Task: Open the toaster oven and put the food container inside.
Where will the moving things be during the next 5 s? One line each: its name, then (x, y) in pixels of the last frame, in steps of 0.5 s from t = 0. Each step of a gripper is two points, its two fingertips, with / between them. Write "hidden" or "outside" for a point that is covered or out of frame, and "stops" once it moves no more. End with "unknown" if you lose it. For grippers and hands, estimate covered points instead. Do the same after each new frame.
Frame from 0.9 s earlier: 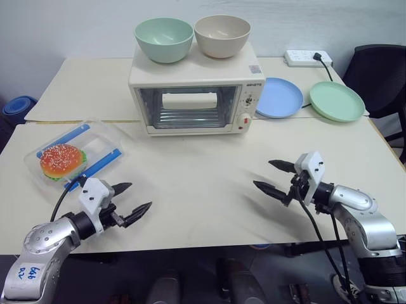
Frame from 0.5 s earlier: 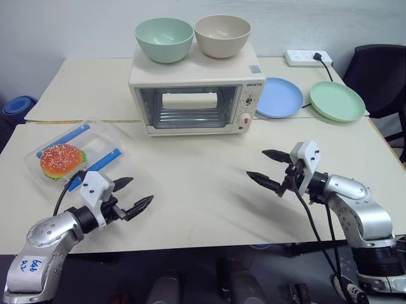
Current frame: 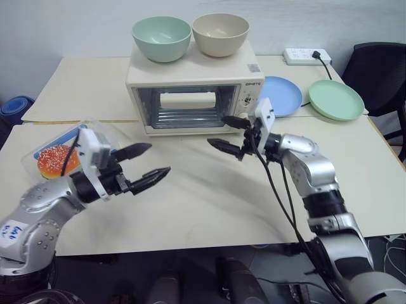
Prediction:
glass toaster oven door: (188, 108) (186, 107) (187, 122) (188, 132) (187, 149) (188, 153) stops
clear food container with blue clips: (72, 157) (69, 158) (67, 158) (68, 158) (67, 159) (69, 158) (71, 157) (68, 158) (71, 155) (74, 154) (82, 155)
toy sesame hamburger: (60, 163) (57, 163) (56, 163) hidden (55, 165) (57, 163) (59, 162) (56, 163) (60, 159) (60, 157) (68, 156)
left gripper: (152, 145)/(171, 168) (143, 136)/(163, 158) (134, 97)/(145, 107) (151, 113)/(155, 117) (158, 158)/(161, 160) (115, 180)/(131, 180) (45, 195)/(77, 187) (30, 183)/(44, 181) (39, 166)/(45, 168) (44, 165)/(48, 167) (53, 165)/(56, 168)
right gripper: (221, 118)/(207, 140) (209, 104)/(196, 126) (205, 126)/(192, 150) (205, 139)/(193, 164) (237, 166)/(229, 192) (237, 159)/(233, 190) (225, 147)/(226, 181) (222, 146)/(222, 177) (226, 141)/(223, 173) (230, 136)/(225, 167) (239, 134)/(234, 164)

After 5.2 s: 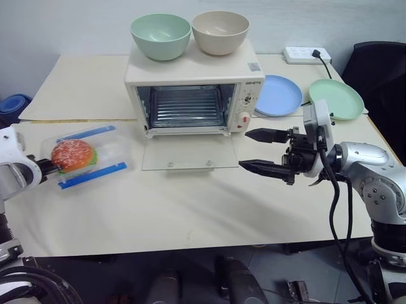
glass toaster oven door: (189, 153) (201, 152) (215, 153) (212, 152) (205, 152) (205, 152) (204, 152) (202, 152) (200, 152) (200, 152) (195, 152)
clear food container with blue clips: (88, 155) (115, 147) (136, 141) (165, 147) (194, 141) (201, 142) (206, 142) (204, 141) (204, 121) (198, 105) (193, 103)
toy sesame hamburger: (74, 156) (101, 146) (123, 140) (149, 142) (178, 136) (188, 135) (195, 134) (192, 134) (189, 120) (185, 101) (179, 98)
left gripper: (58, 164)/(60, 168) (82, 151)/(84, 157) (105, 144)/(106, 152) (131, 138)/(131, 149) (161, 132)/(160, 144) (155, 124)/(160, 132) (154, 125)/(163, 129) (177, 159)/(181, 162) (191, 155)/(193, 158) (187, 118)/(188, 120) (167, 112)/(170, 115)
right gripper: (244, 134)/(239, 163) (248, 137)/(241, 165) (251, 140)/(242, 167) (254, 141)/(244, 169) (258, 137)/(247, 166) (260, 145)/(249, 171) (255, 155)/(246, 176) (228, 171)/(226, 177) (224, 142)/(222, 145) (213, 113)/(211, 115) (221, 117)/(220, 119)

